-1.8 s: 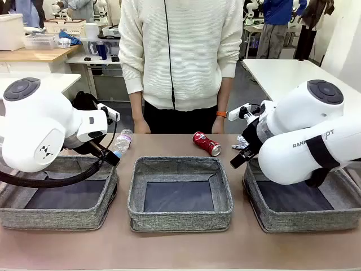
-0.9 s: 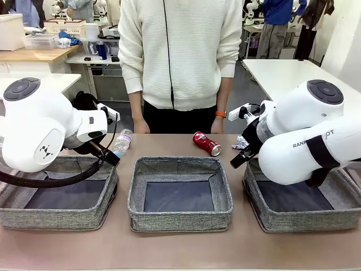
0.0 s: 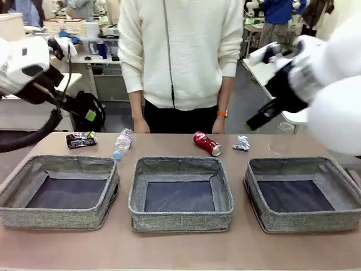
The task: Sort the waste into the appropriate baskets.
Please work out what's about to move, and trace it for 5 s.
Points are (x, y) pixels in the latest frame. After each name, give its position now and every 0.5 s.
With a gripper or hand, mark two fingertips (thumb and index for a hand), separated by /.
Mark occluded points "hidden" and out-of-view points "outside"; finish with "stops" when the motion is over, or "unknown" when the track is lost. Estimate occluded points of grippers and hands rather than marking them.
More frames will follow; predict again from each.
hand on the left: (149, 136)/(143, 143) (149, 136)/(143, 143) (148, 136)/(143, 143) (147, 135)/(142, 141) (143, 131)/(135, 135) (118, 114)/(105, 123) (107, 111)/(93, 121) (107, 112)/(93, 121) (108, 112)/(94, 122) (109, 113)/(95, 123) (110, 113)/(96, 124)
robot's left gripper: (90, 117)/(71, 107) (86, 123)/(68, 115) (55, 129)/(53, 143) (32, 129)/(34, 151) (37, 125)/(39, 148) (35, 125)/(37, 149) (35, 126)/(38, 149) (40, 128)/(41, 147) (75, 135)/(70, 133) (76, 142)/(71, 134) (78, 129)/(70, 118)
robot's right gripper: (269, 109)/(247, 125) (280, 106)/(256, 118) (313, 110)/(303, 92) (347, 122)/(347, 97) stops

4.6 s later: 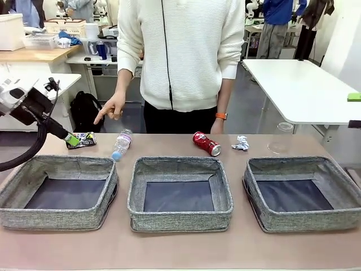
black soda can: (81, 140) (81, 140) (81, 140) (81, 140) (81, 140) (81, 140) (81, 140) (80, 139) (74, 129) (54, 102) (56, 113)
hand on the left: (109, 113)/(95, 124) (110, 113)/(96, 124) (111, 113)/(98, 125) (112, 113)/(100, 125) (112, 113)/(99, 125) (111, 113)/(98, 125) (111, 113)/(98, 125) (112, 113)/(99, 125) (113, 113)/(100, 125) (128, 126)/(122, 128) (131, 135)/(125, 141)
hand on the right: (210, 137)/(214, 143) (210, 137)/(214, 143) (210, 137)/(214, 143) (210, 137)/(214, 143) (210, 137)/(214, 143) (209, 137)/(213, 143) (209, 137)/(213, 143) (209, 137)/(213, 143) (209, 137)/(213, 143) (208, 137)/(212, 143) (197, 135)/(202, 142)
robot's left gripper: (76, 142)/(70, 135) (80, 128)/(73, 116) (78, 143)/(78, 131) (77, 142)/(78, 131) (81, 136)/(81, 125) (83, 145)/(82, 135) (84, 143)/(84, 142) (83, 143)/(83, 139) (80, 136)/(79, 133) (62, 106)/(56, 106) (66, 116)/(60, 116)

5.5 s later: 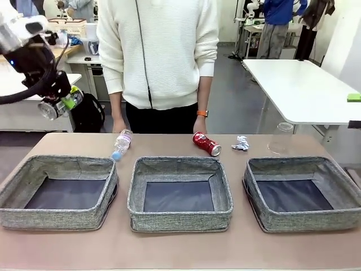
black soda can: (61, 102) (108, 58) (146, 32) (162, 35) (168, 37) (168, 37) (168, 37) (168, 37) (173, 53) (178, 107) (181, 164)
hand on the left: (125, 134)/(120, 139) (124, 134)/(118, 140) (124, 134)/(118, 140) (129, 135)/(123, 140) (137, 134)/(131, 140) (149, 132)/(142, 138) (171, 129)/(164, 140) (182, 128)/(175, 141) (183, 129)/(175, 142) (180, 129)/(172, 142) (177, 129)/(169, 142)
hand on the right: (193, 134)/(198, 141) (193, 133)/(198, 140) (195, 133)/(200, 139) (198, 133)/(203, 140) (204, 135)/(208, 141) (212, 136)/(216, 143) (215, 137)/(218, 144) (219, 137)/(222, 144) (221, 137)/(225, 144) (218, 137)/(221, 144) (213, 138)/(217, 145)
robot's left gripper: (72, 105)/(64, 105) (120, 62)/(107, 64) (158, 41)/(145, 44) (180, 46)/(166, 49) (179, 45)/(165, 48) (179, 45)/(165, 48) (179, 45)/(165, 48) (179, 45)/(165, 48) (180, 46)/(165, 50) (189, 113)/(174, 115) (193, 164)/(180, 167)

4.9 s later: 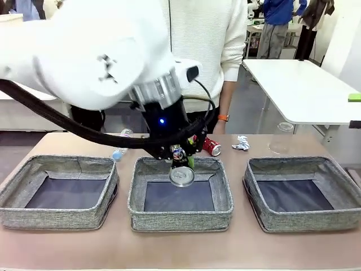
black soda can: (180, 164) (188, 165) (191, 166) (188, 187) (185, 193) stops
hand on the left: (178, 129)/(170, 142) (176, 129)/(168, 141) (175, 129)/(168, 141) (174, 128)/(167, 141) (168, 127)/(162, 138) (152, 128)/(148, 136) (139, 133)/(135, 140) (135, 135)/(130, 142) (138, 135)/(133, 142) (143, 135)/(138, 142) (149, 134)/(143, 141)
hand on the right: (213, 138)/(217, 145) (214, 138)/(217, 145) (214, 138)/(218, 145) (213, 138)/(217, 145) (211, 137)/(214, 144) (202, 136)/(206, 143) (197, 135)/(202, 142) (197, 135)/(202, 142) (200, 135)/(204, 142) (200, 124)/(206, 134) (197, 106)/(206, 122)
robot's left gripper: (190, 161)/(176, 163) (200, 164)/(189, 166) (201, 164)/(185, 166) (207, 157)/(175, 162) (207, 153)/(174, 159) (173, 87)/(152, 114) (76, 80)/(82, 119) (77, 91)/(81, 129) (74, 89)/(79, 126) stops

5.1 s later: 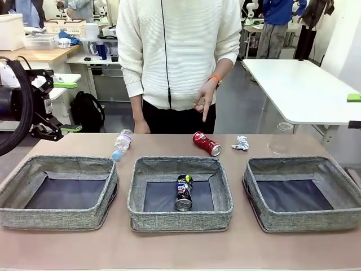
robot's right gripper: (349, 124)/(348, 99) (349, 124)/(347, 99) (270, 113)/(251, 108) (252, 121)/(233, 127) (243, 130)/(226, 135) (224, 135)/(209, 140) (216, 140)/(201, 146) (213, 141)/(199, 147) (205, 145)/(204, 145) (208, 143)/(202, 146) (211, 143)/(206, 146)

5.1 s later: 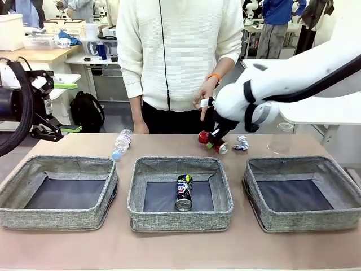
red soda can: (213, 142) (242, 119) (239, 117) (216, 93) (189, 63) (183, 48) stops
hand on the left: (148, 135)/(142, 141) (147, 135)/(142, 141) (140, 135)/(134, 142) (143, 135)/(137, 142) (149, 135)/(143, 142) (160, 134)/(153, 141) (160, 133)/(153, 140) (156, 134)/(149, 141) stops
hand on the right: (194, 105)/(202, 120) (204, 129)/(210, 136) (203, 134)/(208, 141) (206, 135)/(210, 142) (211, 136)/(215, 143) (222, 137)/(225, 143) (222, 136)/(225, 143) (206, 129)/(209, 134) (195, 103)/(196, 111) (179, 99)/(179, 110) (177, 106)/(184, 121)
robot's right gripper: (214, 143)/(209, 145) (250, 122)/(243, 124) (245, 118)/(237, 120) (229, 114)/(218, 114) (194, 69)/(180, 67) (189, 51)/(175, 50) stops

